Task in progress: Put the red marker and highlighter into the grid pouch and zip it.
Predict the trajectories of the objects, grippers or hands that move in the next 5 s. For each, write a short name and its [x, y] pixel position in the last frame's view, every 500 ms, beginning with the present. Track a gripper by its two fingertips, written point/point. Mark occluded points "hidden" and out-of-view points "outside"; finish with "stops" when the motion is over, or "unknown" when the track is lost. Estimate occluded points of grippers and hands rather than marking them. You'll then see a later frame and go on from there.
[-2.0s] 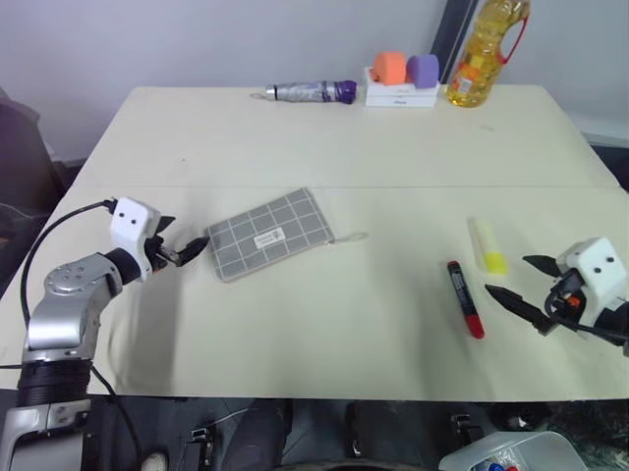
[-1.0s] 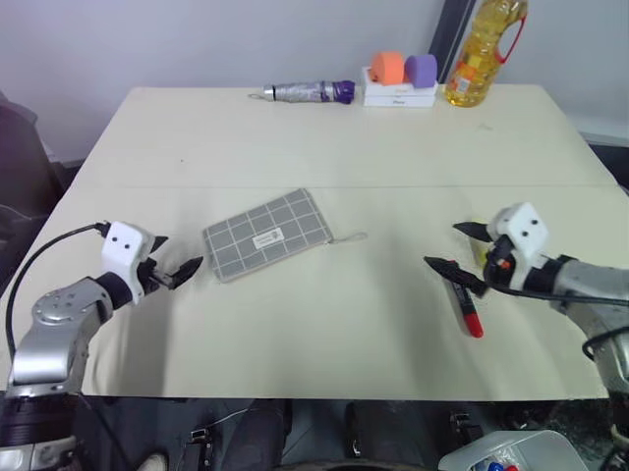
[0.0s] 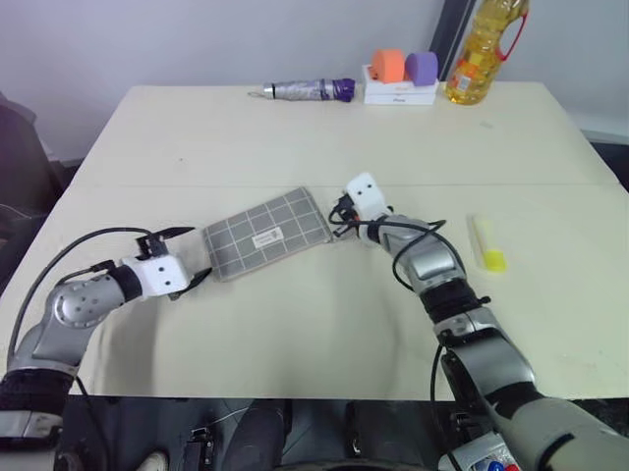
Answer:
gray grid zipper pouch: [268, 235] [274, 227] [281, 219] [293, 211] [304, 210] [304, 207] [311, 198] [318, 188] [334, 202] [354, 208] [352, 203]
yellow highlighter: [488, 245] hidden hidden [488, 245] hidden hidden hidden [488, 245] [488, 245] [488, 245] [456, 213]
left gripper: [196, 228]/[212, 268] [218, 230]/[231, 256] [241, 233]/[249, 245] [265, 229]/[272, 233] [275, 230]/[282, 234] [276, 229]/[283, 233] [282, 222]/[288, 226] [288, 215]/[293, 220] [300, 227]/[304, 233] [317, 232]/[321, 238] [314, 228]/[318, 234]
right gripper: [332, 234]/[338, 205] [344, 214]/[353, 193] [356, 194]/[368, 181] [359, 200]/[388, 171] [347, 205]/[367, 187] [345, 206]/[351, 198] [334, 225]/[343, 208] [324, 244]/[335, 218] [428, 216]/[462, 198] [477, 259]/[507, 256] [457, 232]/[475, 219]

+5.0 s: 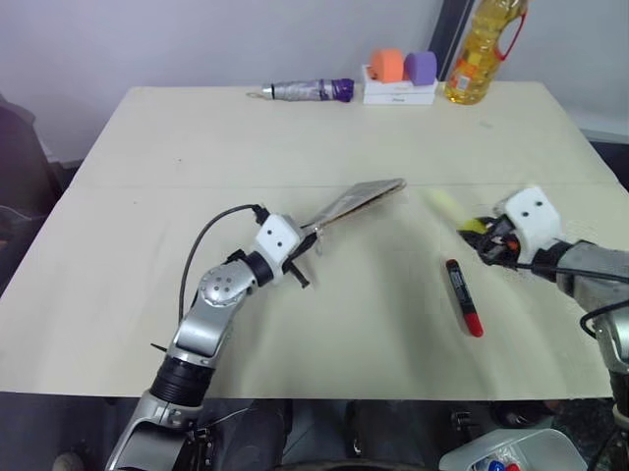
gray grid zipper pouch: [352, 203] [351, 202] [349, 215] [348, 222] [341, 209] [345, 206] [347, 209] [352, 220] [362, 227] [364, 215] [366, 202]
yellow highlighter: [456, 213] [413, 216] [409, 241] [389, 257] [386, 241] [421, 218] [423, 213] [406, 237] [385, 246] [375, 227] [365, 207]
left gripper: [314, 228]/[318, 234] [314, 228]/[318, 234] [319, 236]/[320, 243] [332, 254]/[331, 259] [330, 252]/[330, 257] [313, 235]/[315, 240] [310, 231]/[313, 237] [318, 236]/[319, 243] [330, 244]/[330, 250] [331, 233]/[332, 239] [331, 222]/[335, 228]
right gripper: [457, 232]/[475, 219] [417, 236]/[432, 221] [416, 258]/[428, 240] [398, 270]/[405, 251] [393, 255]/[402, 237] [425, 235]/[440, 218] [428, 233]/[443, 215] [413, 254]/[424, 236] [400, 265]/[413, 243] [408, 254]/[431, 228] [416, 243]/[449, 213]

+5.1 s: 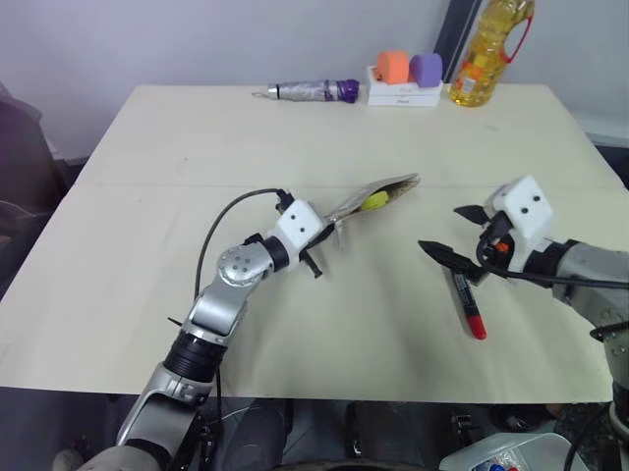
gray grid zipper pouch: [367, 199] [370, 203] [375, 214] [382, 230] [383, 230] [379, 228] [378, 232] [382, 240] [382, 222] [381, 205] [374, 179]
yellow highlighter: [363, 203] [363, 208] [371, 218] [379, 236] [379, 236] [375, 234] [374, 235] hidden hidden [374, 214] [371, 184]
black marker with red cap: [466, 298] [466, 298] [466, 298] [459, 296] [450, 281] [452, 258] [447, 257] [432, 255] [414, 227] [397, 199] [393, 157]
left gripper: [331, 220]/[335, 226] [330, 225]/[335, 231] [339, 234]/[342, 240] [349, 247]/[349, 253] [349, 246]/[349, 252] [346, 243]/[345, 250] [346, 249]/[346, 255] [352, 259]/[351, 264] [345, 242]/[348, 248] [339, 226]/[345, 231] [348, 195]/[354, 199]
right gripper: [418, 241]/[453, 210] [368, 206]/[375, 198] [396, 247]/[410, 236] [448, 303]/[467, 286] [461, 303]/[473, 292] [467, 280]/[478, 267] [463, 275]/[473, 261] [450, 270]/[456, 254] [434, 260]/[446, 234] [419, 249]/[435, 214] [354, 226]/[376, 205]

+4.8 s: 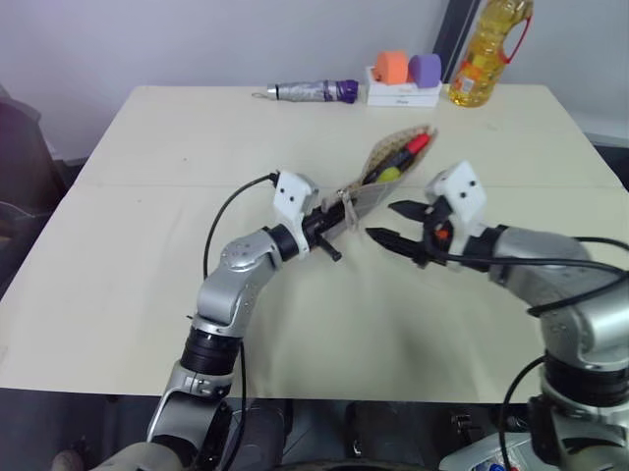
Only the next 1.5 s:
gray grid zipper pouch: [376, 182] [371, 175] [361, 195] [349, 214]
black marker with red cap: [396, 161] [387, 152] [378, 179] hidden
left gripper: [350, 196]/[356, 200] [346, 193]/[352, 197] [332, 210]/[338, 214] [320, 227]/[327, 232]
right gripper: [365, 230]/[387, 205] [338, 222]/[360, 206] [397, 185]/[402, 180] [455, 164]/[473, 154]

